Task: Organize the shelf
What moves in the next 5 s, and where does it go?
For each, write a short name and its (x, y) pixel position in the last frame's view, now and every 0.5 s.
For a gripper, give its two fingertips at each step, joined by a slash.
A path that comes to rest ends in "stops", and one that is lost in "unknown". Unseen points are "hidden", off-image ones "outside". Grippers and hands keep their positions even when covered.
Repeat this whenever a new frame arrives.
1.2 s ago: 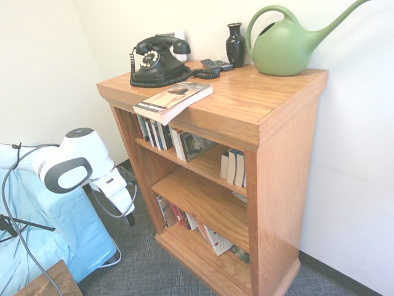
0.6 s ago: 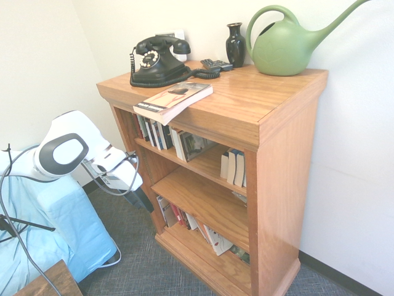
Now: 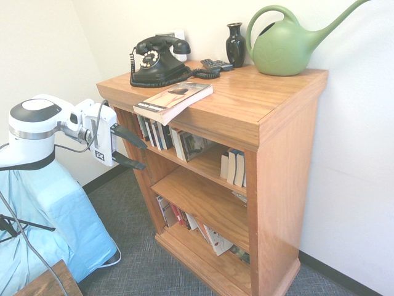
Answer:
paperback book with bowler hat cover: (174, 101) (174, 101) (174, 101) (174, 101) (174, 101) (174, 101) (169, 99) (155, 102) (141, 123) (137, 157) (150, 168)
gripper: (145, 149)/(143, 166) (139, 110)/(145, 136) (157, 98)/(160, 123) (161, 92)/(164, 117) (164, 95)/(166, 113) (165, 102)/(166, 107) (163, 102)/(164, 105) (141, 96)/(141, 99) (123, 129)/(123, 131) (129, 162)/(128, 163) (145, 176)/(144, 177)

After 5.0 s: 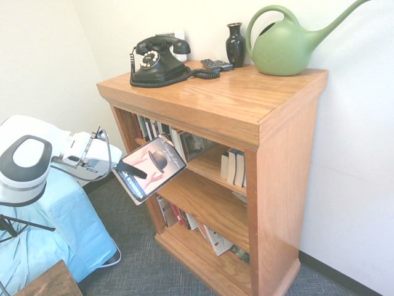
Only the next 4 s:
paperback book with bowler hat cover: (150, 168) (165, 172) (175, 163) (179, 157) (186, 153) stops
gripper: (145, 176)/(144, 177) (160, 178)/(159, 179) (170, 169)/(168, 169) (175, 161)/(174, 161) (183, 158)/(181, 158) (184, 155)/(182, 155) (182, 155)/(181, 155) (182, 155)/(181, 155) (180, 154)/(173, 154)

